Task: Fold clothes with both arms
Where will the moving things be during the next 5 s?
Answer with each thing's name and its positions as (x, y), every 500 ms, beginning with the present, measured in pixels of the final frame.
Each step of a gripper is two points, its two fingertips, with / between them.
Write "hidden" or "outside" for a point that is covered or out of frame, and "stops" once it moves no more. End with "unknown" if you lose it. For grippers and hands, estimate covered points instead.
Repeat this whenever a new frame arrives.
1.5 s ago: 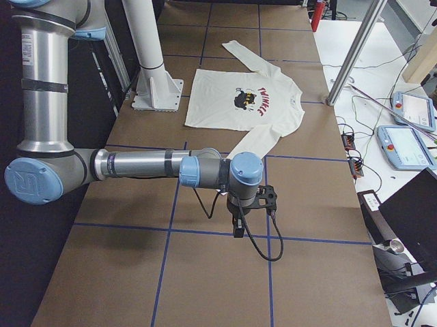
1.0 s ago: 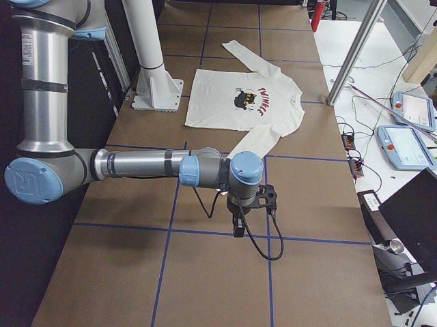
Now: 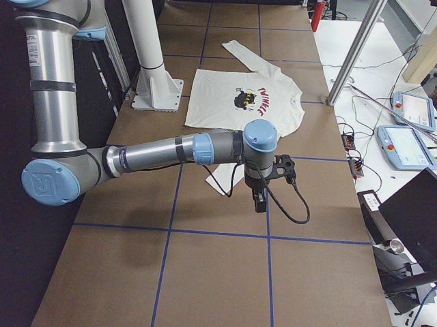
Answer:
robot's right gripper: (253, 186)/(259, 209) (254, 174)/(257, 196) (243, 167)/(243, 185) (230, 176)/(230, 189) (227, 182)/(226, 194) (226, 185)/(225, 196) (226, 188)/(225, 195) (228, 184)/(228, 184) (232, 168)/(232, 168) (251, 133)/(251, 133) (273, 83)/(273, 83)

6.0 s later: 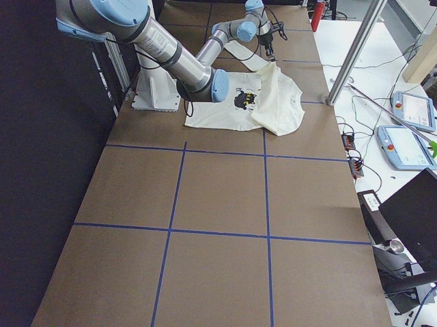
robot's left gripper: outside outside outside outside (257, 12)/(248, 16) (246, 28)/(237, 34) (239, 37)/(230, 43) (233, 42)/(223, 47) (230, 43)/(221, 47) (229, 45)/(228, 45) (238, 40)/(238, 40)
robot's right gripper: (273, 61)/(273, 61) (270, 58)/(270, 58) (274, 51)/(273, 59) (288, 58)/(287, 69) (294, 93)/(296, 106) (282, 122)/(286, 138) (272, 130)/(275, 146) (270, 132)/(273, 149) (267, 133)/(271, 150) stops

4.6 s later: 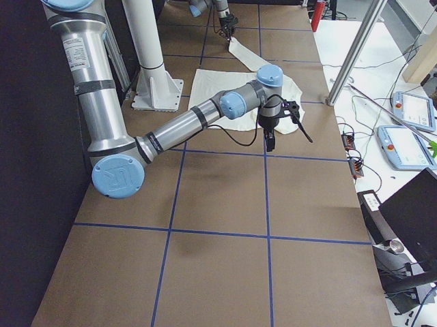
robot's left gripper: (231, 44)/(230, 44) (245, 38)/(245, 38) (266, 35)/(266, 35) (282, 41)/(282, 41) (280, 64)/(280, 64) (272, 84)/(272, 85) (270, 89)/(267, 95) (279, 77)/(271, 85) (270, 64)/(261, 71) (250, 51)/(244, 57) (225, 59)/(222, 64)
robot's right gripper: (266, 133)/(269, 150) (266, 135)/(269, 152) (266, 135)/(269, 152) (266, 135)/(269, 152) (267, 136)/(270, 153) (267, 136)/(270, 153) (268, 135)/(271, 152) (268, 126)/(272, 143) (257, 118)/(257, 134) (229, 107)/(225, 122) (206, 103)/(200, 117)

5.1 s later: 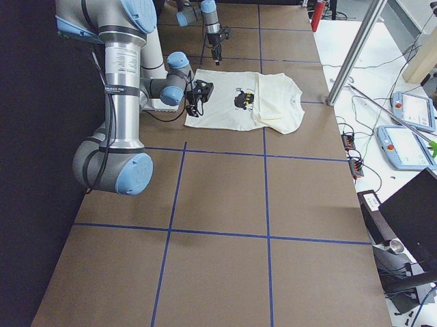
robot's left gripper: (222, 60)/(220, 65) (204, 67)/(203, 72) (197, 69)/(196, 73) (196, 69)/(195, 73) (197, 69)/(196, 73) (197, 69)/(197, 73) (198, 70)/(198, 73) (199, 71)/(200, 72) (199, 72)/(199, 72) (201, 71)/(201, 72) (203, 72)/(203, 72)
robot's right gripper: (204, 103)/(198, 117) (200, 103)/(194, 116) (200, 103)/(194, 116) (200, 103)/(194, 116) (200, 103)/(194, 116) (201, 103)/(194, 117) (201, 103)/(194, 117) (201, 103)/(194, 117) (201, 104)/(194, 117) (201, 109)/(194, 120) (197, 115)/(191, 124)

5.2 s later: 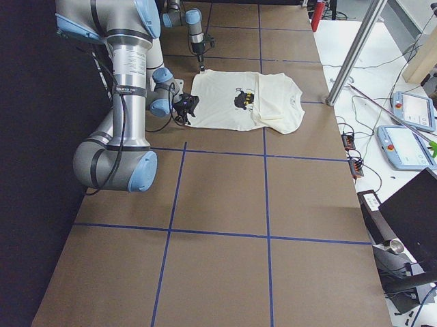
robot's left gripper: (204, 72)/(204, 72) (204, 71)/(204, 71) (205, 71)/(205, 71) (205, 71)/(205, 71) (199, 58)/(199, 58) (194, 37)/(194, 37) (225, 38)/(225, 38) (256, 46)/(256, 46) (268, 58)/(268, 58) (269, 66)/(269, 66) (263, 69)/(263, 72)
robot's right gripper: (194, 118)/(189, 125) (190, 122)/(186, 129) (190, 122)/(186, 128) (189, 124)/(189, 124) (184, 107)/(184, 107) (182, 88)/(182, 88) (211, 84)/(211, 85) (245, 93)/(245, 93) (262, 107)/(262, 107) (273, 125)/(273, 125) (273, 126)/(271, 130)

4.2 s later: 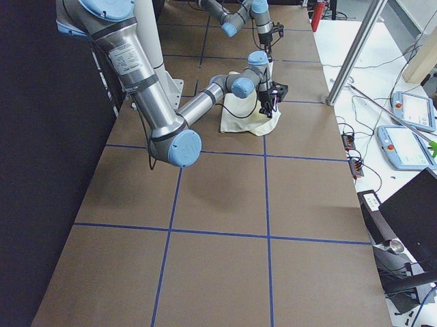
cream long-sleeved printed shirt: (251, 104) (250, 105) (249, 106) (249, 106) (249, 106) (249, 106) (251, 103) (263, 95) (272, 89) (275, 89) (277, 89)
robot's left gripper: (270, 62)/(270, 62) (265, 69)/(265, 70) (261, 64)/(259, 70) (247, 62)/(243, 67) (236, 72)/(233, 76) (234, 74)/(233, 76) (239, 72)/(239, 72) (269, 64)/(269, 65) (298, 65)/(298, 65) (304, 53)/(302, 59) (299, 47)/(295, 56)
robot's right gripper: (269, 116)/(269, 116) (273, 128)/(272, 128) (274, 118)/(271, 127) (273, 111)/(269, 124) (273, 111)/(269, 124) (273, 111)/(269, 124) (273, 111)/(269, 124) (274, 110)/(269, 123) (275, 108)/(270, 122) (273, 104)/(268, 116) (272, 101)/(268, 109)

